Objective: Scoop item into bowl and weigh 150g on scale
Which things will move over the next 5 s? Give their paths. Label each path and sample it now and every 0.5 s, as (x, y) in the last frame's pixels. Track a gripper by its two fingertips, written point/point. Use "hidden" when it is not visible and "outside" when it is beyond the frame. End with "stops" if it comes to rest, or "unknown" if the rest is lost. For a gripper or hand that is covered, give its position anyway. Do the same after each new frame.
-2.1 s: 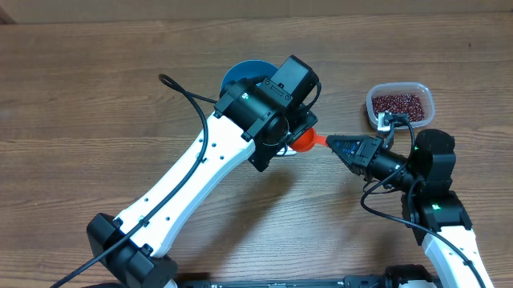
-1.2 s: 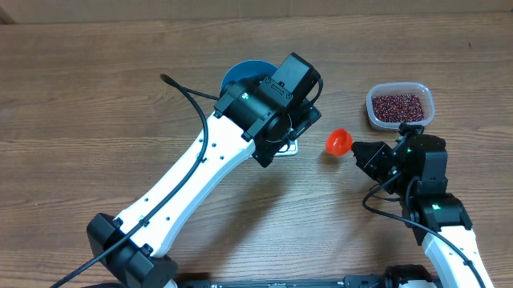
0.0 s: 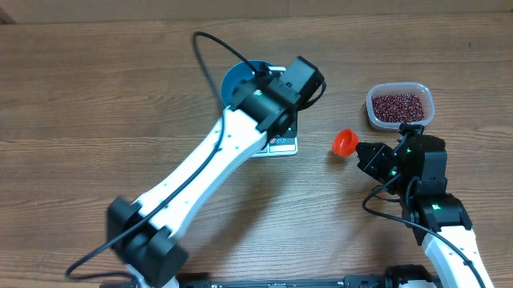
robot's left gripper: (268, 122)/(268, 122) (275, 129)/(275, 129) (277, 134)/(277, 134) (277, 136)/(277, 136) (280, 146)/(280, 146) (277, 142)/(278, 143) (277, 142)/(277, 142) stops

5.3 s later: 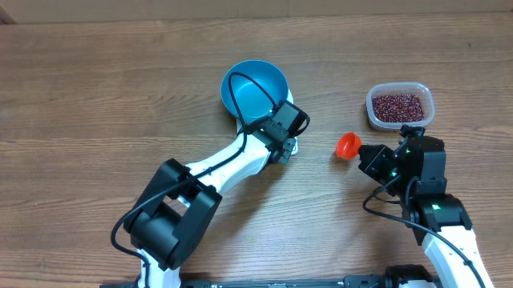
robot's left gripper: (273, 141)/(273, 141) (273, 141)/(273, 141) (271, 139)/(271, 139) (272, 140)/(272, 140) (273, 140)/(273, 140) (273, 140)/(273, 140) (274, 139)/(274, 139) (263, 161)/(263, 161) (242, 147)/(280, 163) (217, 132)/(260, 139) (191, 117)/(233, 114)

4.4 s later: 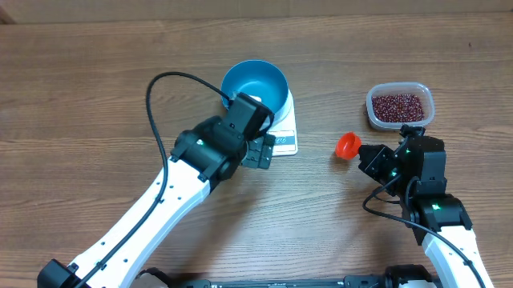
robot's left gripper: (221, 137)/(263, 145) (196, 117)/(239, 116) (174, 116)/(213, 108) (175, 113)/(213, 105) (176, 107)/(214, 97) (183, 108)/(220, 99) (183, 108)/(221, 99) (179, 109)/(217, 102) (179, 112)/(216, 106) (180, 111)/(217, 105) (188, 113)/(225, 107)

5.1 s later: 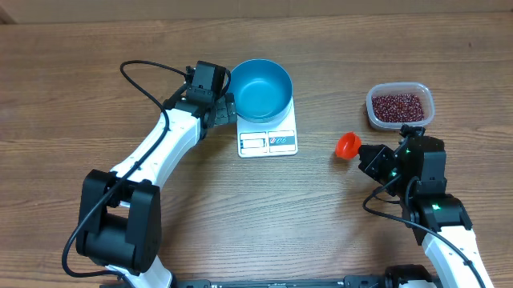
robot's left gripper: (189, 113)/(225, 107) (195, 114)/(232, 110) (191, 123)/(228, 120) (188, 114)/(228, 117) (201, 136)/(239, 149) (199, 143)/(242, 163) (199, 148)/(242, 164) stops

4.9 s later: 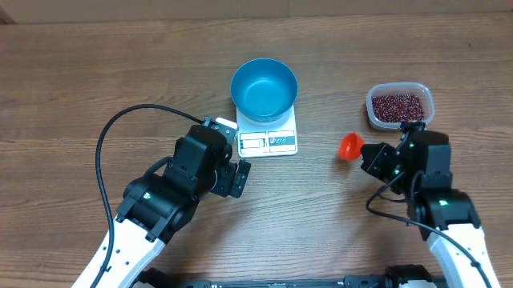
red measuring scoop: (354, 147) (364, 150) (373, 145) (382, 141) (409, 123) (435, 106) (426, 108) (419, 112) (416, 113) (410, 114) (405, 115)
robot's left gripper: (201, 149)/(243, 165) (205, 131)/(248, 146) stops
robot's right gripper: (364, 151)/(364, 151) (373, 151)/(373, 151) (373, 156)/(373, 156) (389, 140)/(389, 140) (419, 102)/(419, 102) (444, 88)/(444, 88) (424, 95)/(424, 95) (418, 100)/(418, 100) (414, 102)/(414, 102) (410, 103)/(410, 103) (398, 108)/(398, 108)

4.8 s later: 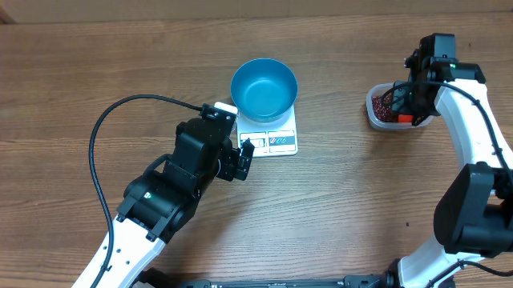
red measuring scoop: (406, 116) (402, 114) (398, 110) (399, 110) (400, 110) (399, 110) (398, 109) (397, 109) (393, 108) (395, 105) (398, 101)
robot's right gripper: (401, 108)/(401, 108) (396, 107)/(396, 107) (398, 109)/(398, 109) (400, 112)/(400, 112) (399, 115)/(399, 115) (395, 115)/(395, 115) (397, 115)/(397, 115) (406, 114)/(406, 114) (398, 118)/(398, 118) (399, 112)/(399, 112) (413, 116)/(413, 116)

